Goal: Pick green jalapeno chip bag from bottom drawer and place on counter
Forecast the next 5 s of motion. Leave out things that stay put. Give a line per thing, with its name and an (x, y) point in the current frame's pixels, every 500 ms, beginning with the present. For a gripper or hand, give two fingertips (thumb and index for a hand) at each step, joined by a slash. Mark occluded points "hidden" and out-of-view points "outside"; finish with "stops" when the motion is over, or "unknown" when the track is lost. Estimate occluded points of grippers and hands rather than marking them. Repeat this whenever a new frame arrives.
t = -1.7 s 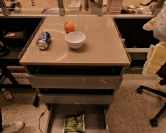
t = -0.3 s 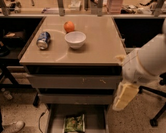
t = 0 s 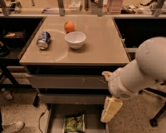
robot gripper with yellow fingers: (103, 121)/(102, 73) (101, 124)/(101, 77) (93, 129)/(92, 85) (85, 132)/(85, 93) (83, 132)/(83, 96) (82, 132)/(82, 102) (80, 132)/(81, 107) (80, 132)/(80, 110) (77, 132)/(78, 111) (75, 132)/(76, 111) (74, 132)/(74, 112)
human hand: outside outside outside (2, 95)/(4, 105) outside outside outside outside outside (0, 96)/(1, 101) (1, 91)/(3, 98)

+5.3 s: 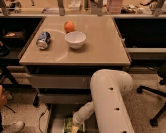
green jalapeno chip bag: (74, 124) (74, 124) (74, 124) (74, 124) (74, 124) (74, 125) (73, 126) (74, 126) (75, 125) (79, 123) (83, 121)
robot gripper with yellow fingers: (73, 132)/(73, 112) (73, 132)/(73, 113) (73, 132)/(73, 114) (73, 132)/(73, 114) (73, 132)/(73, 115) (73, 132)/(73, 117) (71, 131)/(72, 122) (72, 129)/(72, 124) (73, 128)/(73, 123) (77, 125)/(77, 121) (80, 123)/(81, 119)
human hand: (1, 86)/(5, 95) outside outside (0, 90)/(2, 94) (0, 88)/(3, 94) outside outside outside outside outside outside

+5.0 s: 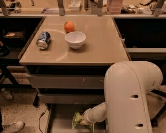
green jalapeno chip bag: (83, 121) (84, 119) (88, 117) (91, 118) (93, 118) (92, 116) (91, 112) (92, 104) (93, 97) (94, 91) (94, 79)
robot gripper with yellow fingers: (80, 123)/(81, 119) (82, 121)/(82, 117) (85, 120)/(85, 115) (87, 121)/(88, 116) (90, 121)/(91, 116) (89, 119)/(90, 113) (88, 116)/(89, 109) (89, 109)/(90, 101) (90, 102)/(91, 94) (90, 96)/(91, 88) (90, 84)/(91, 76)

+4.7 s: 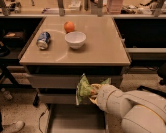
green jalapeno chip bag: (93, 91) (94, 73) (95, 57) (96, 44) (96, 41) (98, 41) (100, 44) stops
robot gripper with yellow fingers: (89, 96)/(91, 88) (90, 77)/(92, 70) (93, 61)/(94, 53) (94, 47)/(95, 40) (95, 44)/(95, 37) (96, 45)/(97, 38) (97, 47)/(99, 39) (97, 48)/(99, 40) (96, 52)/(104, 32) (94, 56)/(108, 25) (94, 56)/(108, 25)

